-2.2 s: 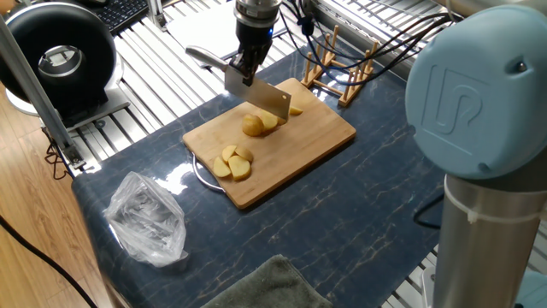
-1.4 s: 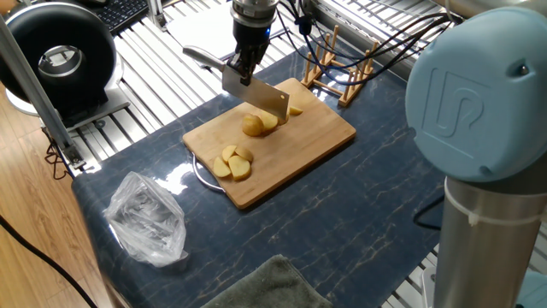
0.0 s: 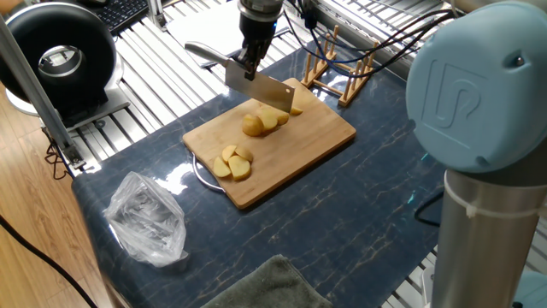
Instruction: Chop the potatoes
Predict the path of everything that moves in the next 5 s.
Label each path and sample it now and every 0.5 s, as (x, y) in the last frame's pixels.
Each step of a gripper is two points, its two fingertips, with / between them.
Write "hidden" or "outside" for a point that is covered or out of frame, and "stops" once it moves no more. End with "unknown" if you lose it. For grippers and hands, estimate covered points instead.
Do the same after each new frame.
steel cleaver: (246, 80) (254, 80) (258, 83) (257, 84) (256, 86) (255, 87) (254, 88) (254, 84) stops
gripper: (248, 79)/(248, 79) (256, 78)/(256, 78) (260, 82)/(261, 81) (260, 84)/(260, 84) (258, 86)/(259, 86) (256, 86)/(256, 86) stops

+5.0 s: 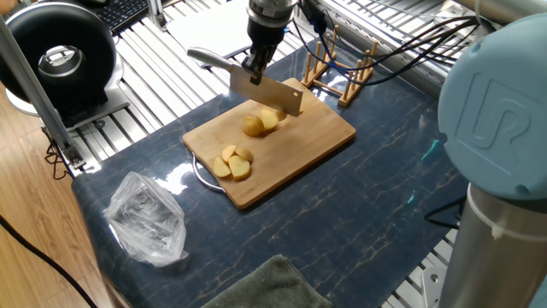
steel cleaver: (252, 83) (250, 86) (253, 88) (256, 91) (257, 94) (256, 95) (255, 97) (254, 99) (258, 97) (267, 91) (266, 89)
thick potato slice: (268, 121) (268, 121) (268, 121) (268, 121) (268, 121) (268, 121) (269, 121) (269, 121) (274, 119) (283, 113) (283, 114)
small potato chunk with skin: (279, 114) (278, 115) (284, 115) (289, 116) (290, 119) (289, 121) (288, 121) (287, 122) (291, 119) (300, 111) (302, 110)
gripper: (254, 83)/(254, 83) (251, 85)/(252, 85) (255, 87)/(255, 87) (261, 91)/(261, 91) (259, 94)/(259, 94) (259, 95)/(259, 95) (258, 96)/(258, 96) (260, 98)/(260, 98) (263, 96)/(263, 96) (268, 90)/(268, 89) (267, 87)/(268, 87)

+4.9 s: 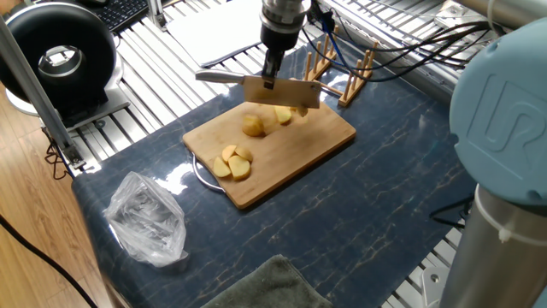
gripper: (268, 88)/(268, 87) (267, 87)/(267, 87) (269, 90)/(269, 90) (274, 92)/(274, 92) stops

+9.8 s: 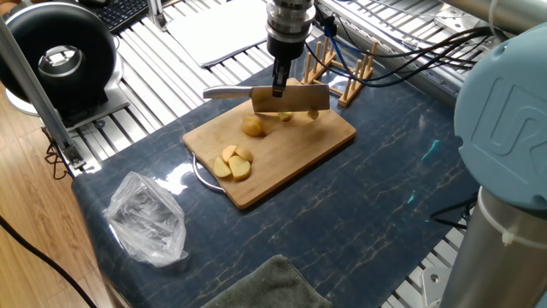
steel cleaver: (276, 98) (277, 96) (278, 95) (281, 94) (289, 95) (299, 96) (304, 97) (309, 98) (311, 100) (313, 102) (315, 103)
thick potato slice: (285, 112) (286, 111) (288, 109) (290, 109) (298, 110) (304, 113) (303, 117) (303, 119) stops
small potato chunk with skin: (313, 113) (315, 112) (317, 109) (319, 109) (328, 108) (339, 107) (344, 107) (348, 107) (350, 109) (352, 111) (355, 114)
gripper: (277, 96)/(277, 96) (278, 96)/(278, 96) (279, 93)/(279, 92) (279, 92)/(279, 92) (290, 93)/(290, 92) (301, 95)/(301, 94) (307, 96)/(307, 95) (313, 96)/(313, 96) (317, 97)/(317, 97) (319, 98)/(319, 98) (322, 100)/(322, 100)

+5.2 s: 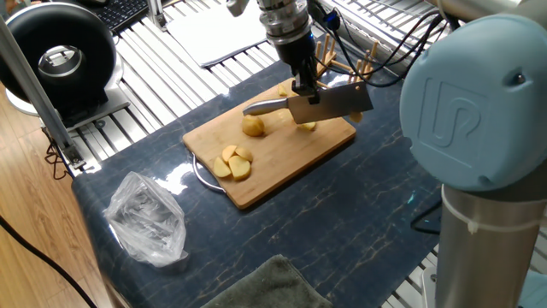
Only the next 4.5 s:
steel cleaver: (316, 104) (315, 99) (289, 83) (266, 66) (265, 67) (263, 78) (254, 80) (247, 80) stops
small potato chunk with skin: (356, 115) (354, 110) (326, 100) (302, 88) (299, 92) (295, 104) (285, 108) (278, 109) stops
gripper: (323, 101)/(323, 100) (320, 99)/(320, 99) (291, 82)/(292, 81) (269, 65)/(269, 64) (269, 65)/(269, 65) (267, 76)/(267, 76) (256, 80)/(257, 80) (248, 80)/(249, 79) stops

